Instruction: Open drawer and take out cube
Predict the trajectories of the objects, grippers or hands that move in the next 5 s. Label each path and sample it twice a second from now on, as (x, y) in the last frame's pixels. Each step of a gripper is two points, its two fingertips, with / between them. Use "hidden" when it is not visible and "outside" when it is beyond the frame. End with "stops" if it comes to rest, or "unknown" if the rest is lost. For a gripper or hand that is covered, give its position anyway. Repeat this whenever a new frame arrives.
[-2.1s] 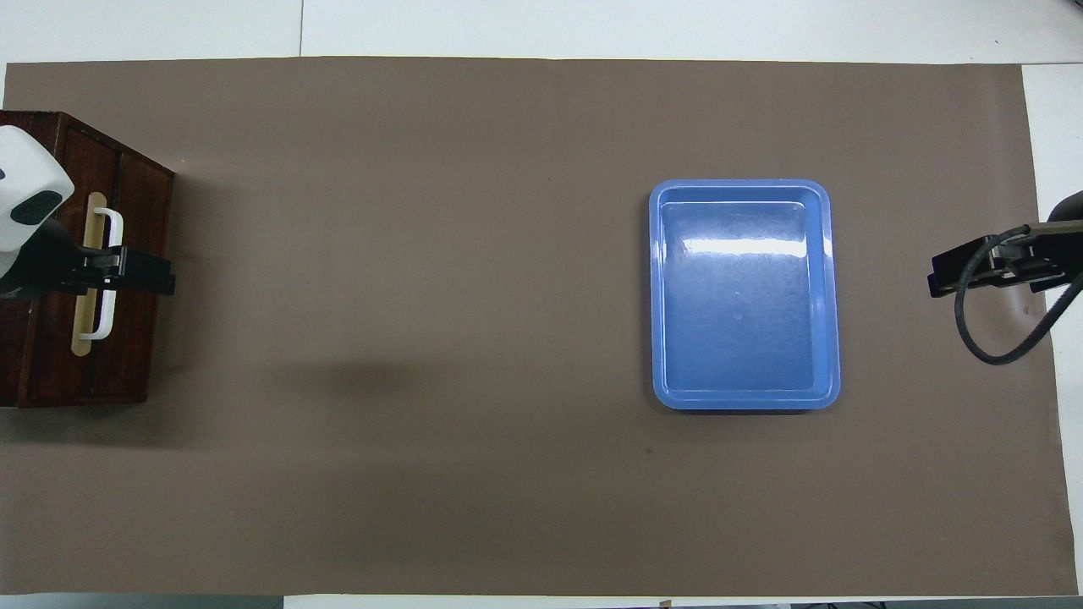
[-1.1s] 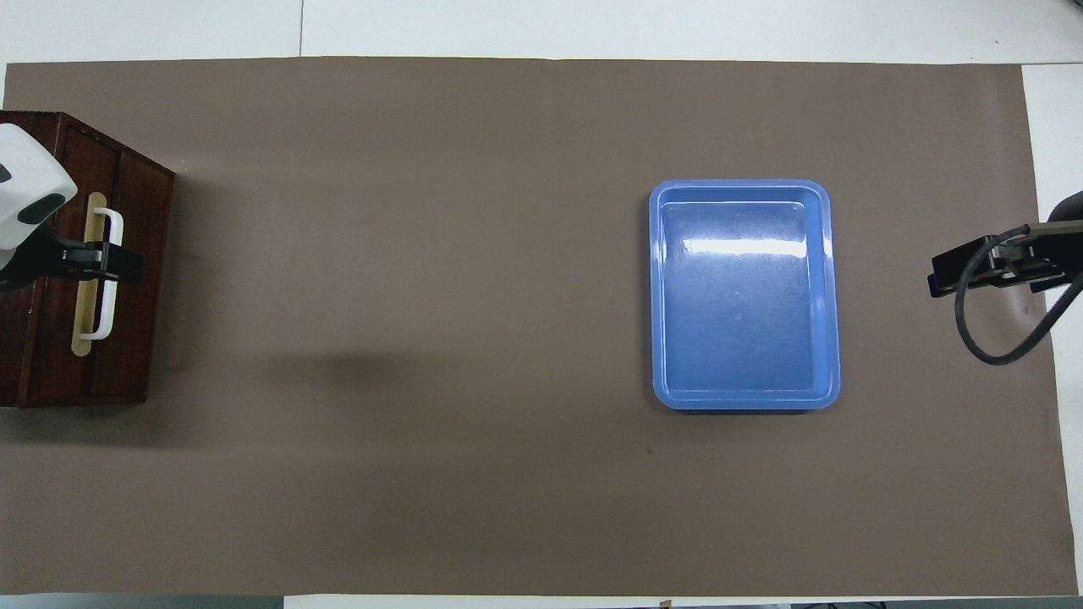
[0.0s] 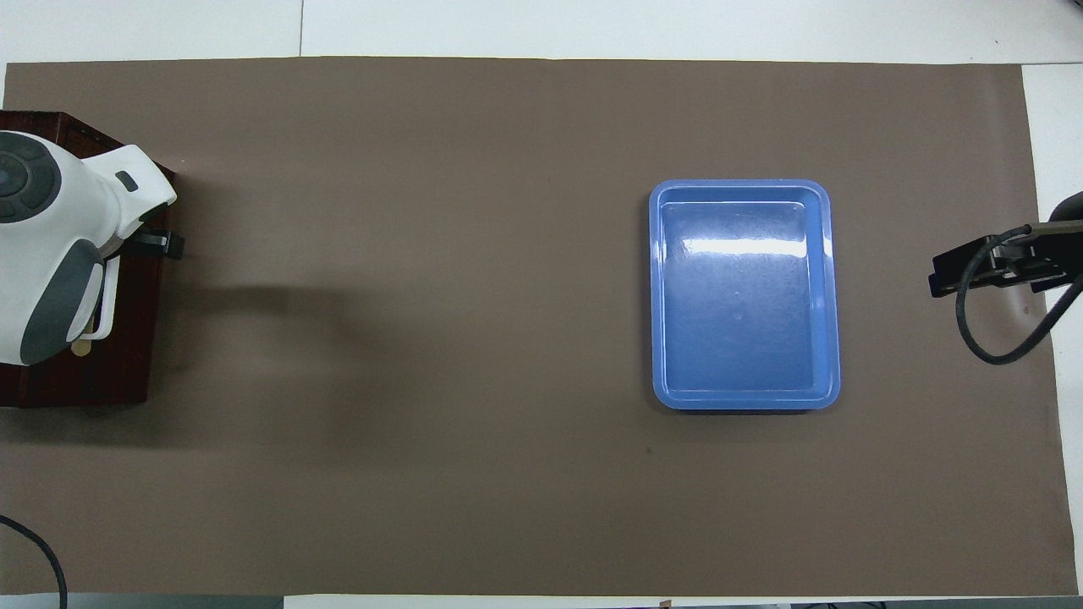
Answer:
wooden drawer with white handle: (51, 264) (51, 264) (51, 264) (65, 264) (107, 267) (125, 267) stops
robot's left gripper: (158, 247)/(76, 234) (171, 257)/(93, 243) (179, 266)/(103, 253) (206, 266)/(133, 249) (269, 273)/(199, 256) (290, 276)/(220, 259) (298, 259)/(222, 248) (236, 194)/(162, 225) (104, 183)/(63, 251) (107, 212)/(95, 283) (108, 219)/(104, 288)

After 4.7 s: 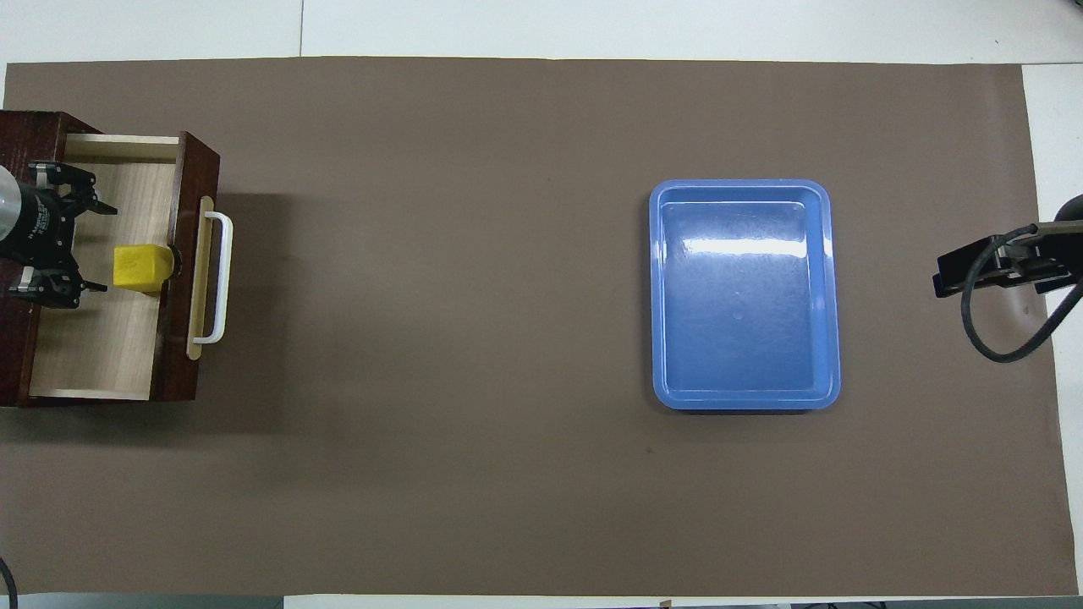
yellow cube: (142, 267) (142, 267) (142, 267) (144, 261) (133, 243) (138, 225) (323, 250) (416, 267) (432, 268) stops
robot's left gripper: (104, 212)/(96, 282) (111, 222)/(110, 291) (116, 227)/(117, 291) (124, 239)/(125, 279) (110, 228)/(112, 269) (117, 197)/(113, 244) (304, 218)/(302, 266) (409, 246)/(412, 289) stops
robot's right gripper: (1037, 281)/(942, 285) (1037, 281)/(942, 285) (1036, 281)/(942, 285) (1034, 283)/(940, 287) (1034, 283)/(940, 287) (1030, 286)/(936, 285) (924, 332)/(846, 295) (735, 331)/(697, 261) (606, 332)/(590, 262) (514, 314)/(511, 246) (452, 316)/(448, 246)

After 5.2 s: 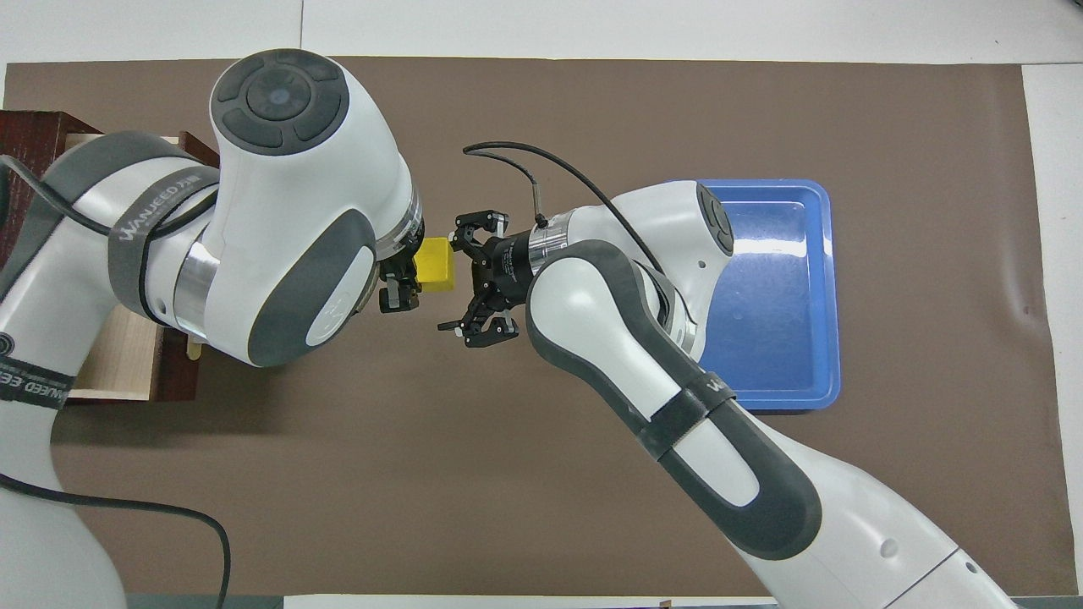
wooden drawer with white handle: (127, 267) (127, 267) (127, 267) (127, 267) (127, 267) (127, 267) (127, 267) (127, 267) (124, 269) (100, 269) (60, 265)
yellow cube: (426, 264) (426, 264) (427, 264) (429, 267) (428, 268) (429, 267) (428, 269) (495, 236) (622, 189) (682, 195) (692, 221)
robot's left gripper: (406, 241)/(410, 284) (405, 240)/(409, 283) (407, 241)/(410, 284) (406, 245)/(409, 288) (406, 246)/(409, 289) (407, 244)/(410, 287) (402, 231)/(406, 293) (326, 213)/(322, 283) (225, 215)/(213, 283) (174, 213)/(158, 281) (92, 201)/(77, 270)
robot's right gripper: (443, 323)/(437, 254) (441, 320)/(435, 248) (441, 319)/(436, 245) (437, 306)/(435, 248) (434, 295)/(435, 250) (436, 293)/(436, 248) (433, 296)/(434, 251) (472, 273)/(473, 229) (638, 205)/(643, 164) (687, 215)/(689, 176) (696, 238)/(694, 202)

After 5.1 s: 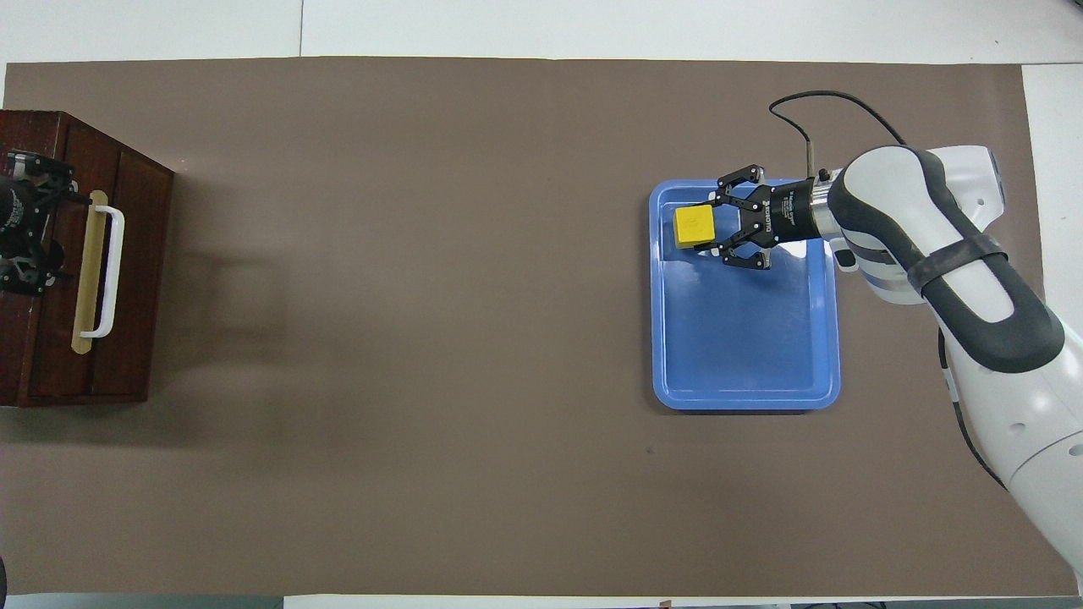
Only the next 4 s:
robot's left gripper: (80, 201)/(64, 270) (73, 190)/(52, 260) (84, 200)/(26, 264) (126, 227)/(49, 270) (174, 246)/(90, 264) (157, 274)/(72, 272) (150, 273)/(63, 274) stops
robot's right gripper: (695, 244)/(693, 209) (693, 258)/(689, 223) (698, 269)/(692, 214) (699, 269)/(693, 211) (728, 254)/(717, 186) (839, 279)/(791, 210) (1001, 275)/(909, 268) (1052, 273)/(959, 297) (1028, 287)/(938, 302)

